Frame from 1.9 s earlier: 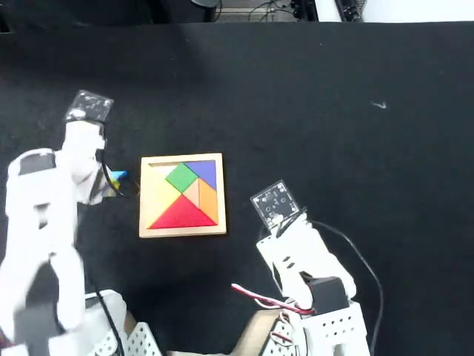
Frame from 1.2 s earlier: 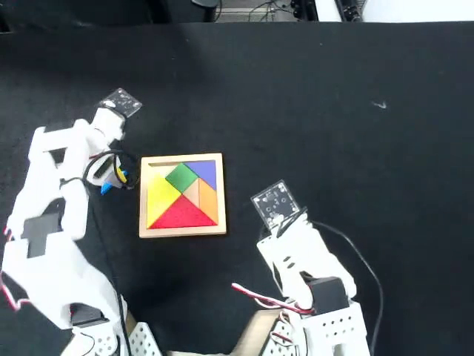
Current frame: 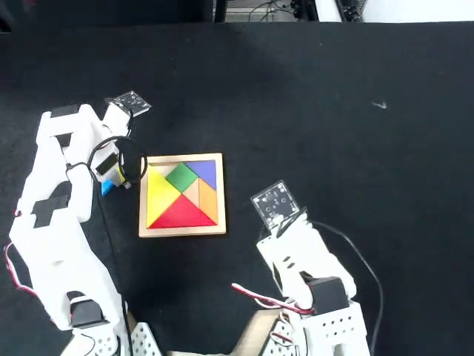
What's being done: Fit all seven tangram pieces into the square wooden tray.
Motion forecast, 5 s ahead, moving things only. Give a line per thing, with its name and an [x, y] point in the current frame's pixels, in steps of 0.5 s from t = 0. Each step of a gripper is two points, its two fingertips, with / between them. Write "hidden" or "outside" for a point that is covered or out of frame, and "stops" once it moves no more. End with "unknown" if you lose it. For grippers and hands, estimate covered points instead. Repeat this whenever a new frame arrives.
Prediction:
small blue triangle piece: [110, 181] [82, 186] [71, 188] [71, 190] [79, 191] [94, 193] [108, 194] [113, 194] [113, 196] [111, 202] [113, 208]
left gripper: [125, 183]/[113, 174] [99, 174]/[88, 168] [80, 160]/[71, 158] [74, 169]/[57, 164] [81, 184]/[61, 177] [93, 192]/[77, 185] [106, 200]/[93, 193] [123, 181]/[111, 176] [120, 166]/[109, 163] [107, 190]/[96, 187] [119, 200]/[102, 194]

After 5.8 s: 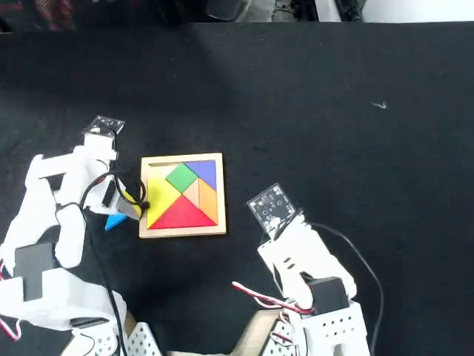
small blue triangle piece: [116, 217] [112, 217] [63, 240] [18, 263] [21, 263] [21, 263] [23, 261] [25, 259] [28, 256] [44, 249] [61, 243]
left gripper: [139, 214]/[111, 205] [134, 219]/[112, 207] [129, 214]/[113, 206] [102, 200]/[90, 198] [57, 185]/[43, 186] outside outside outside [13, 243]/[1, 251] [47, 226]/[31, 238] [78, 213]/[59, 229]

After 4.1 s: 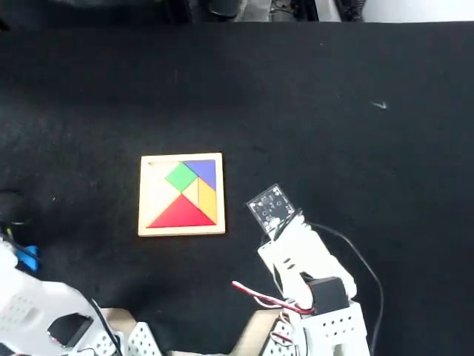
small blue triangle piece: [28, 256] [49, 248] [61, 243] [60, 242] [51, 239] [59, 233] [82, 228] [87, 229] [94, 228] [111, 225] [118, 223]
left gripper: [13, 243]/[1, 251] [55, 221]/[38, 235] [75, 218]/[58, 231] [62, 239]/[50, 242] [44, 235]/[33, 240] [49, 220]/[37, 231] [91, 198]/[75, 217] [95, 203]/[79, 217] [69, 213]/[56, 225] [92, 201]/[76, 223] [54, 222]/[42, 237]
right gripper: [273, 243]/[281, 237] [273, 243]/[281, 237] [273, 243]/[281, 237] [273, 243]/[281, 237] [273, 243]/[281, 237] [273, 243]/[281, 237] [273, 243]/[281, 237] [273, 243]/[281, 237] [273, 243]/[281, 237] [273, 243]/[281, 237] [264, 253]/[272, 242]

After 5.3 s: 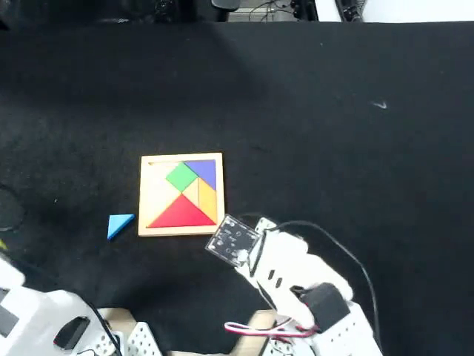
left gripper: [6, 247]/[0, 251] outside outside outside outside outside outside outside [78, 243]/[68, 245] stops
right gripper: [256, 263]/[264, 247] [194, 241]/[199, 220] [133, 222]/[138, 197] [123, 235]/[124, 212] [121, 237]/[121, 214] [118, 234]/[116, 215] [117, 231]/[116, 215] [123, 202]/[123, 187] [145, 171]/[149, 156] [176, 162]/[186, 152] [180, 167]/[194, 164]

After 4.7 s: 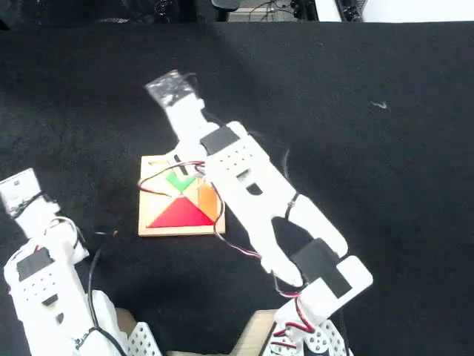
small blue triangle piece: hidden [177, 173] [175, 179] [174, 182] hidden hidden hidden hidden hidden [166, 168] [166, 168]
right gripper: [188, 163]/[201, 156] [174, 169]/[188, 169] [167, 176]/[182, 177] [166, 178]/[182, 177] [165, 177]/[180, 173] [162, 174]/[176, 169] [158, 172]/[172, 165] [160, 167]/[173, 160] [163, 162]/[176, 156] stops

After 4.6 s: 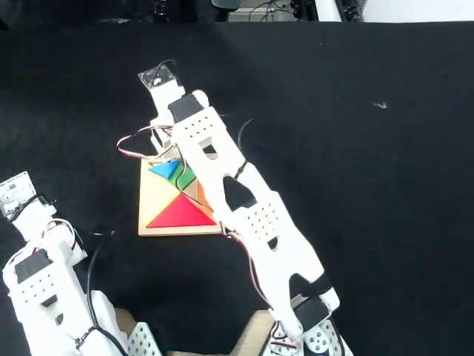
left gripper: [77, 242]/[68, 243] [77, 242]/[68, 243] [77, 242]/[68, 243] [77, 242]/[68, 243] [82, 237]/[73, 238] [78, 164]/[59, 162] [98, 171]/[73, 180] [119, 192]/[93, 201] [124, 211]/[104, 216] [129, 230]/[116, 231] [130, 234]/[118, 234]
right gripper: [167, 156]/[179, 151] [165, 160]/[176, 154] [163, 163]/[174, 158] [161, 167]/[171, 162] [201, 122]/[212, 119] [337, 56]/[351, 52] [310, 131]/[328, 131] [298, 174]/[314, 176] [299, 203]/[313, 203] [300, 232]/[311, 230] [300, 237]/[311, 236]

